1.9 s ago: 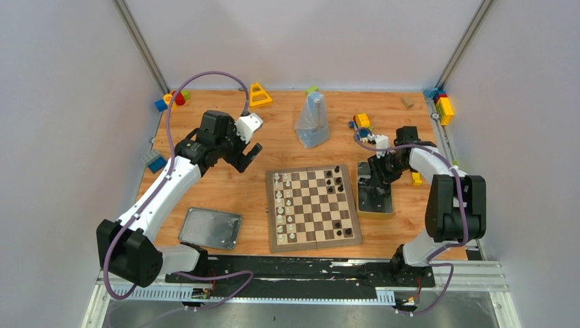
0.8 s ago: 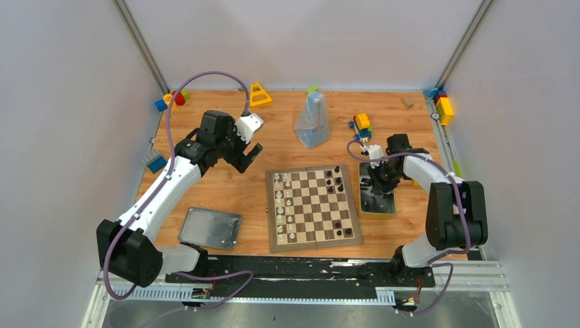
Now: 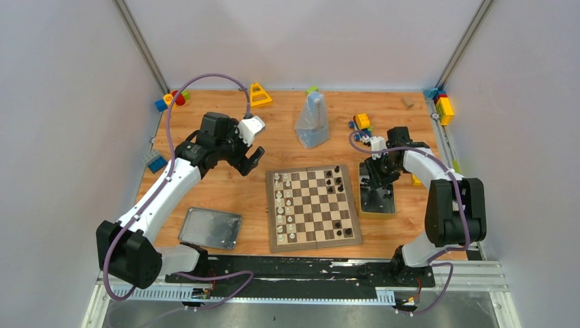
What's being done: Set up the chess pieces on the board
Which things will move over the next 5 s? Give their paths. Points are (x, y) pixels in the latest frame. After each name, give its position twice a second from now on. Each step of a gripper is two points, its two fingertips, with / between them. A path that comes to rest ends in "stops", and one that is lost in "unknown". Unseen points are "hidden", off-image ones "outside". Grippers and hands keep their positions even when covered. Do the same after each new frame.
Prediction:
black chess piece: (375, 185) hidden hidden hidden (314, 167) (314, 166) (314, 166) (314, 166) (314, 165) (307, 158) (313, 143)
robot's left gripper: (240, 145)/(257, 164) (241, 146)/(258, 165) (241, 147)/(258, 165) (254, 150)/(268, 169) (292, 141)/(299, 152) (307, 156)/(313, 161) (310, 160)/(315, 163) (313, 163)/(316, 165) (314, 163)/(316, 164) (305, 157)/(306, 158) (309, 139)/(309, 141)
robot's right gripper: (372, 187)/(378, 185) (373, 190)/(377, 188) (376, 190)/(377, 190) (370, 175)/(370, 174) (322, 172)/(322, 171) (316, 169)/(316, 169) (316, 169)/(316, 168) (316, 169)/(316, 168) (316, 168)/(317, 167) (323, 156)/(332, 141) (322, 146)/(326, 136)

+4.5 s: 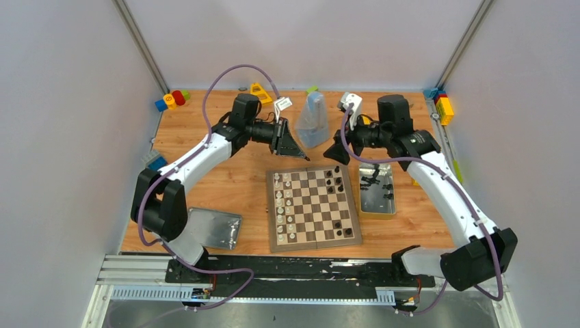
black chess piece: (306, 158) (314, 142) (316, 142) (316, 142) (316, 142) (317, 143) (318, 146) (325, 155) (345, 185) (345, 204) hidden
robot's left gripper: (305, 155)/(306, 156) (309, 139)/(309, 140) (313, 140)/(312, 141) (314, 139)/(313, 141) (315, 139)/(315, 141) (315, 139)/(315, 141) (315, 140)/(315, 142) (302, 140)/(309, 157) (260, 140)/(277, 158) (240, 139)/(260, 158) (238, 138)/(257, 157)
robot's right gripper: (324, 154)/(332, 139) (321, 146)/(325, 136) (320, 144)/(320, 138) (320, 144)/(319, 141) (319, 143)/(318, 141) (318, 142)/(318, 141) (318, 142)/(318, 141) (329, 156)/(330, 155) (351, 187)/(352, 185) (347, 204)/(348, 202) (348, 214)/(349, 212)

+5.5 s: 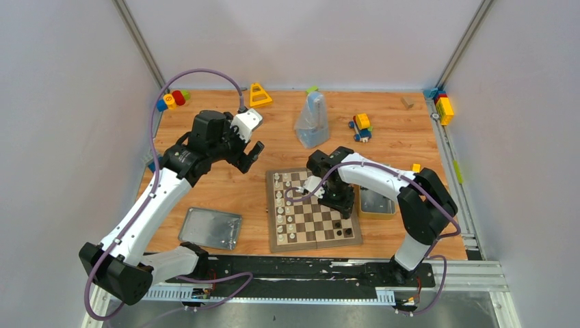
robot's right gripper: (348, 215)/(349, 213) (348, 215)/(348, 213) (347, 215)/(348, 212) (346, 216)/(348, 210) (345, 195)/(351, 186) (371, 188)/(380, 182) (379, 187)/(384, 181) (381, 187)/(385, 180) (382, 190)/(385, 184) (384, 189)/(385, 187) (379, 174)/(379, 173)

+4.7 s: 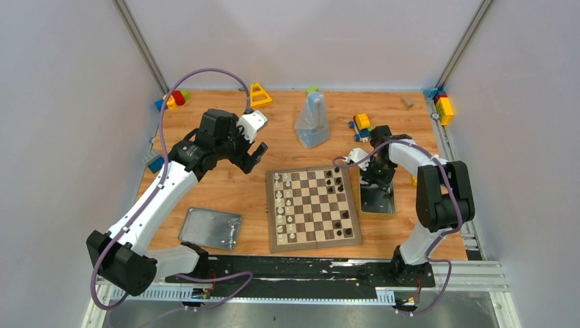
black chess pawn: hidden (358, 167) (330, 186) (305, 202) (305, 203) (309, 203) (311, 202) (314, 200) (318, 197) hidden (332, 198)
robot's left gripper: (241, 141)/(259, 160) (240, 140)/(259, 159) (242, 126)/(262, 146) stops
robot's right gripper: (382, 187)/(383, 185) (365, 167)/(366, 166) (319, 184)/(319, 182) (303, 201)/(303, 199) (303, 201)/(303, 200) (305, 200)/(306, 196) (306, 199)/(308, 192) (308, 202)/(310, 196) (309, 200)/(309, 199) (319, 190)/(319, 189) (328, 195)/(329, 194)

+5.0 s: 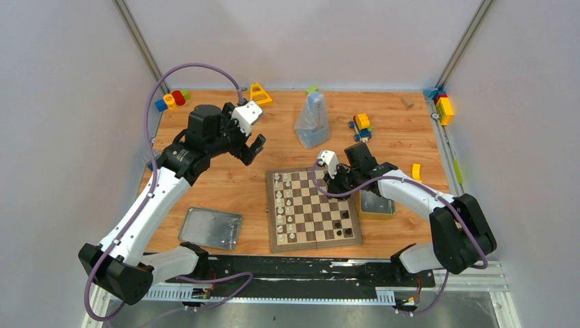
robot's left gripper: (242, 126)/(262, 147) (243, 127)/(262, 148) (243, 128)/(262, 148) (243, 128)/(262, 148) (243, 128)/(263, 149) (245, 130)/(264, 150) (250, 132)/(267, 154) (252, 134)/(268, 155) stops
robot's right gripper: (328, 195)/(328, 194) (330, 195)/(331, 194) (330, 196)/(331, 195) (330, 198)/(332, 194) (336, 191)/(339, 186) (369, 178)/(375, 173) (371, 188)/(376, 184) (367, 189)/(373, 185) stops

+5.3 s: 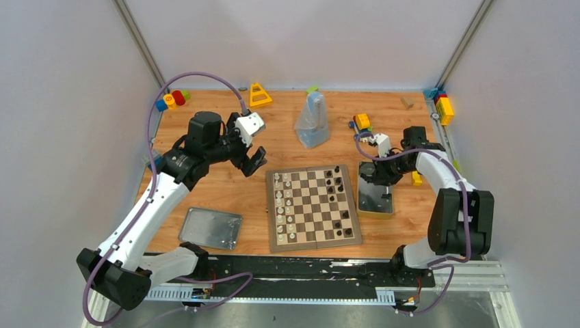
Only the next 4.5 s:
tall black chess piece: (363, 177) (347, 177) (324, 175) (320, 172) (319, 172) (319, 172) (319, 172) (319, 172) (319, 171) (317, 160)
robot's left gripper: (250, 138)/(266, 160) (262, 150)/(274, 172) (302, 158)/(306, 182) (317, 162)/(317, 185) (318, 167)/(318, 183) (321, 170)/(320, 177) (319, 167)/(319, 182) (319, 168)/(319, 178) (319, 171)/(319, 175) (313, 158)/(313, 162)
robot's right gripper: (375, 183)/(376, 182) (359, 179)/(360, 177) (330, 178)/(331, 176) (325, 176)/(326, 174) (325, 176)/(325, 174) (325, 176)/(325, 174) (325, 175)/(326, 173) (325, 175)/(326, 173) (325, 175)/(327, 171) (329, 152)/(333, 141)

